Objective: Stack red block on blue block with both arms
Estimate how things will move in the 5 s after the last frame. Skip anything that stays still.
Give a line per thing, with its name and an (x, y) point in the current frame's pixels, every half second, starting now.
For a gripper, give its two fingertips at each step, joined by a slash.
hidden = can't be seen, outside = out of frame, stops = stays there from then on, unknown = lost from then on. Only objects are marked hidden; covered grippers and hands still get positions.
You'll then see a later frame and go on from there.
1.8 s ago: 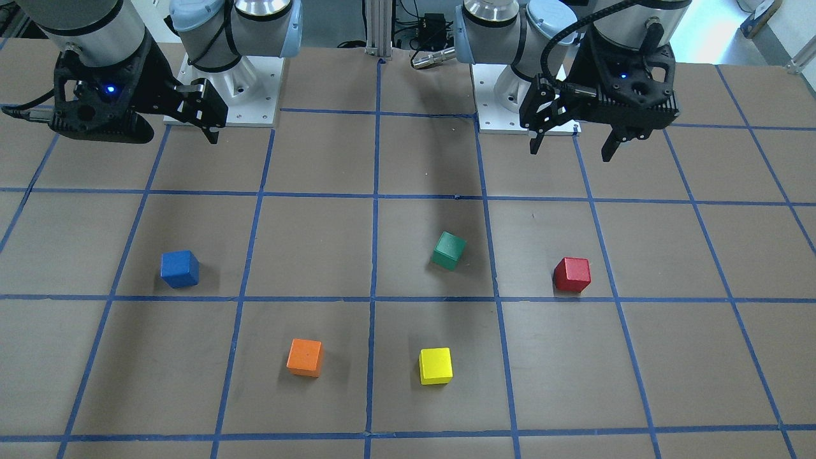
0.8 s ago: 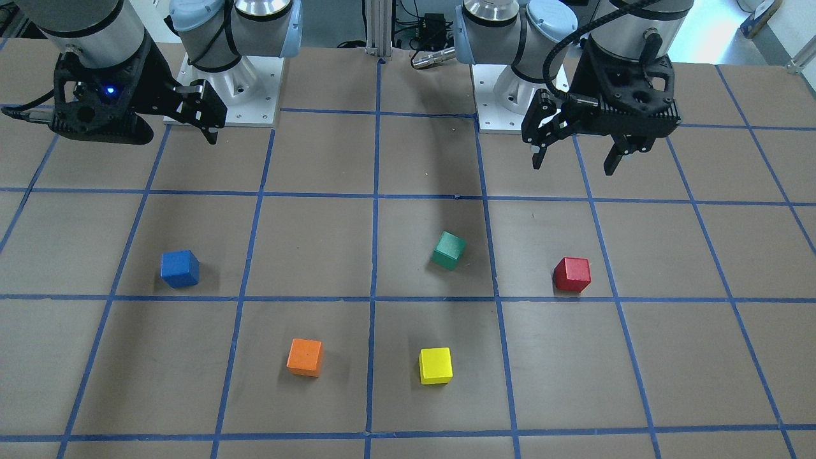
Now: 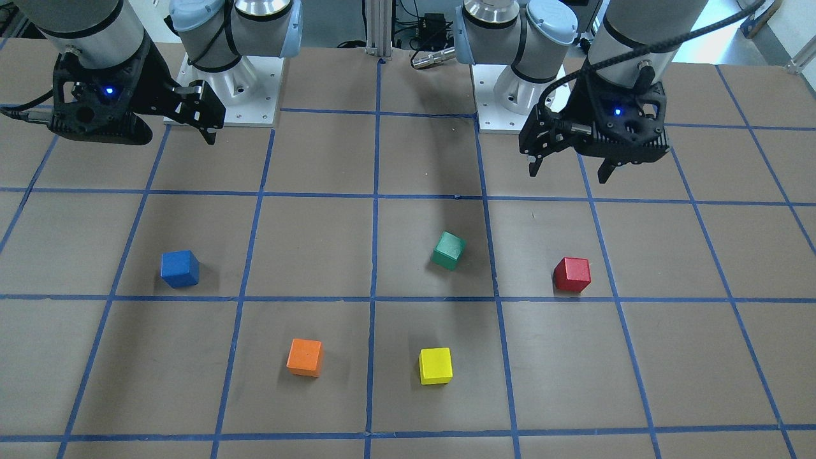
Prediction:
red block: (573, 274) (573, 274) (573, 274) (571, 276) (568, 279) (560, 282) (496, 281) (432, 280) (371, 279) stops
robot's left gripper: (597, 181)/(535, 175) (612, 221)/(555, 214) (630, 251)/(580, 244) (608, 273)/(562, 265) (591, 276)/(550, 269) (571, 290)/(545, 286) (484, 288)/(455, 285) (400, 277)/(372, 274) (388, 280)/(357, 277) (422, 281)/(371, 275) (511, 241)/(453, 230)

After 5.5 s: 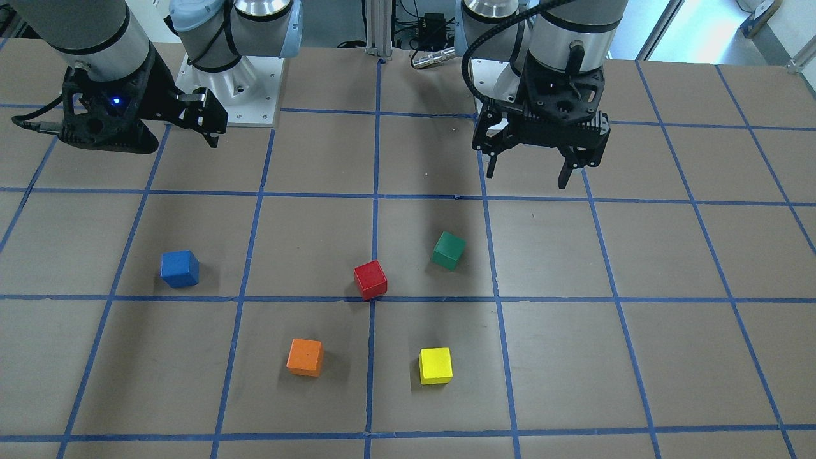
robot's left gripper: (557, 186)/(492, 176) (570, 176)/(506, 168) (604, 159)/(542, 157) stops
robot's right gripper: (214, 142)/(150, 138) (214, 143)/(150, 139) (218, 150)/(155, 146) (225, 158)/(163, 154) (244, 201)/(188, 193) (292, 238)/(242, 231) (342, 247)/(293, 243) (355, 255)/(308, 247) (362, 270)/(323, 250) (367, 279)/(337, 251) (366, 286)/(341, 254)

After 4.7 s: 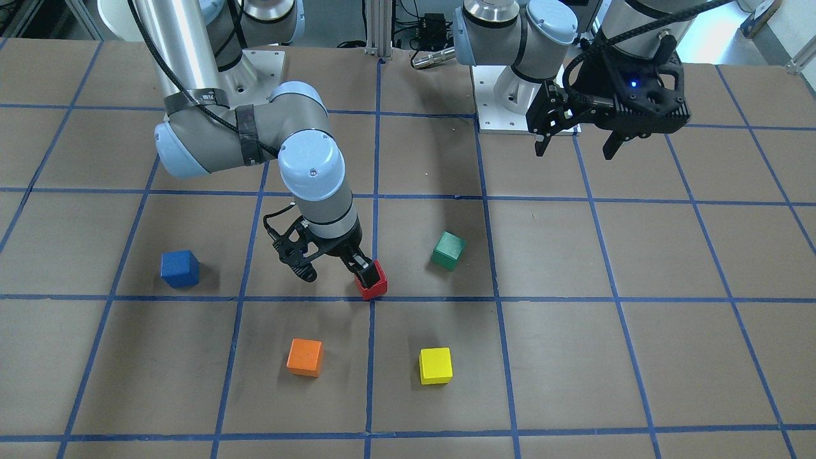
red block: (371, 279) (371, 279) (371, 279) (369, 280) (368, 281) (319, 269) (240, 248) (190, 246) (151, 250) (152, 253) (159, 254)
robot's right gripper: (366, 282)/(338, 251) (367, 289)/(342, 256) (378, 297)/(351, 264) (382, 296)/(356, 264) (384, 288)/(368, 269) (350, 276)/(329, 258) (262, 247)/(234, 234) (185, 237)/(153, 233) (159, 244)/(126, 245) (169, 246)/(138, 250) (177, 249)/(147, 253)

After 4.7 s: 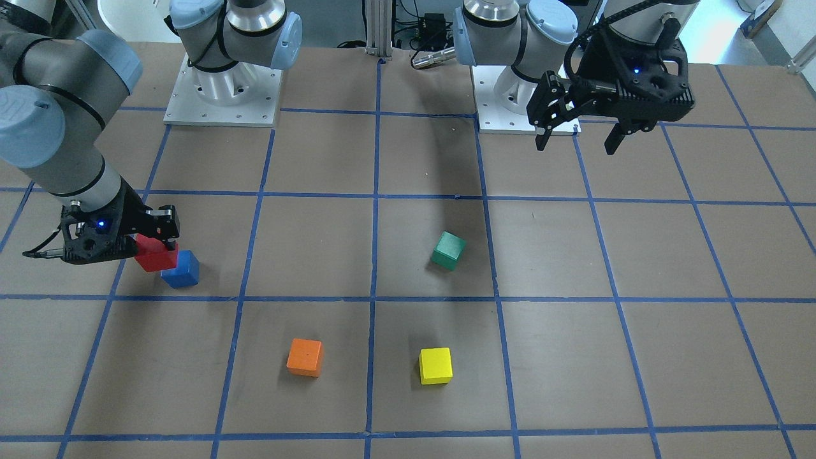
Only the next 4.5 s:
robot's right gripper: (172, 247)/(141, 251) (178, 249)/(148, 254) (183, 248)/(153, 253) (183, 251)/(154, 256) (183, 252)/(153, 257) (183, 251)/(154, 256) (186, 250)/(150, 256) (179, 246)/(126, 251) (160, 203)/(100, 204) (207, 174)/(144, 172)

